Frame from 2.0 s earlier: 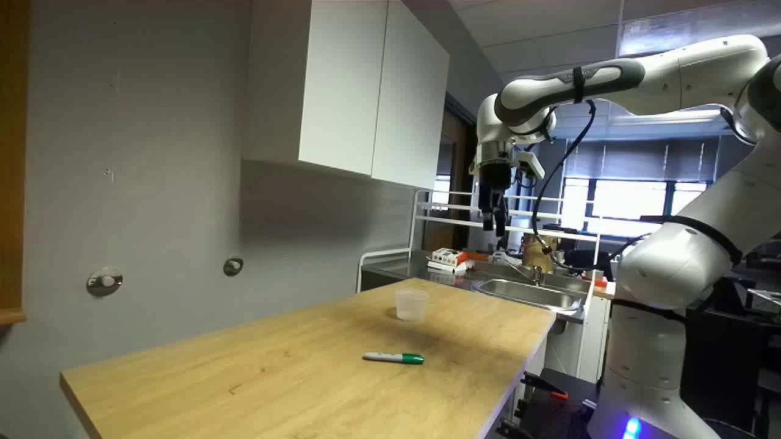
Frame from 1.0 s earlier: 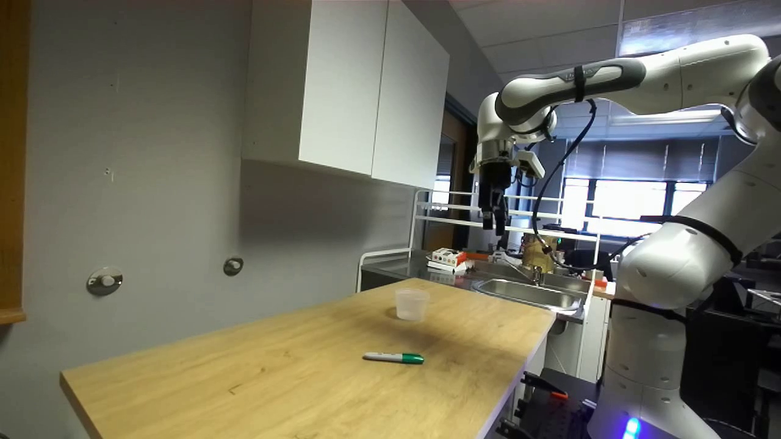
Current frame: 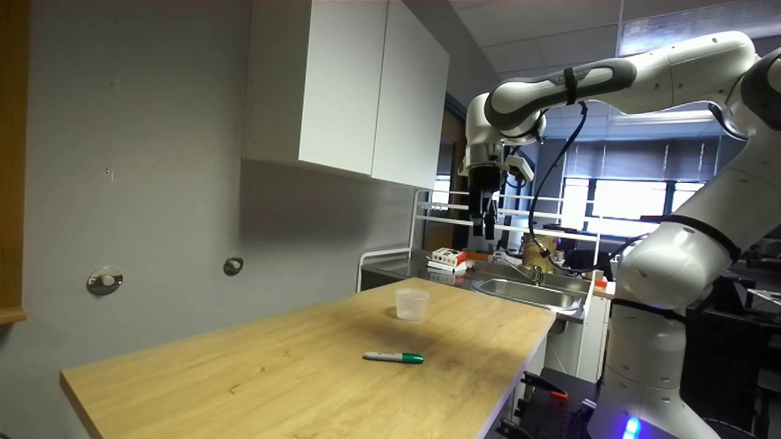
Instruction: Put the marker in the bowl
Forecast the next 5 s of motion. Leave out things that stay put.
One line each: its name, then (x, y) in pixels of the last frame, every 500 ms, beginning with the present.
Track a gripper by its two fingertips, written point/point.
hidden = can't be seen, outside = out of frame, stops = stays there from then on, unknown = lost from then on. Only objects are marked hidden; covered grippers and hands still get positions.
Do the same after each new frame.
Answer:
gripper: (489, 239)/(478, 236) (475, 245)/(466, 245) (460, 257)/(452, 260) (435, 279)/(427, 283) (414, 305)/(405, 311) (415, 338)/(409, 347) (414, 355)/(412, 364) (413, 352)/(413, 355) (412, 318)/(412, 318) (413, 309)/(411, 313) (414, 325)/(411, 333)

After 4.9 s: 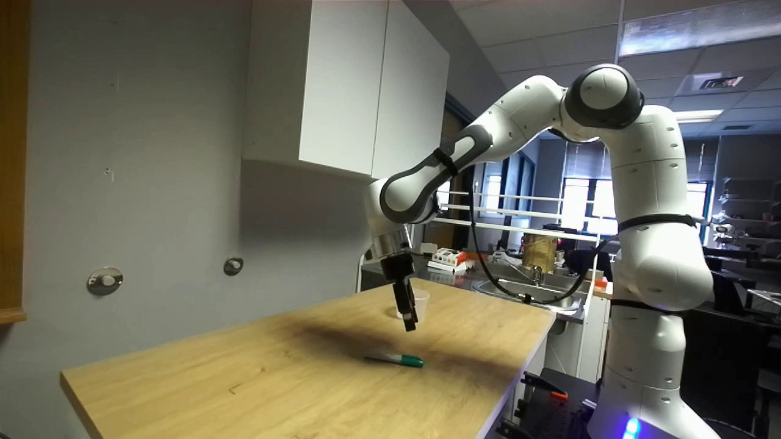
green-capped marker: (393, 359) (393, 359) (393, 359) (393, 362) (387, 344) (381, 325) (389, 269) (412, 242) (417, 255) (411, 271) (406, 271)
gripper: (413, 321)/(411, 328) (414, 339)/(412, 347) (412, 353)/(410, 361) (410, 358)/(409, 362) (406, 358)/(405, 360) (397, 339)/(396, 341) (400, 272)/(397, 273) (429, 241)/(426, 242) (431, 262)/(428, 263) (420, 278)/(417, 279) (417, 273)/(414, 274)

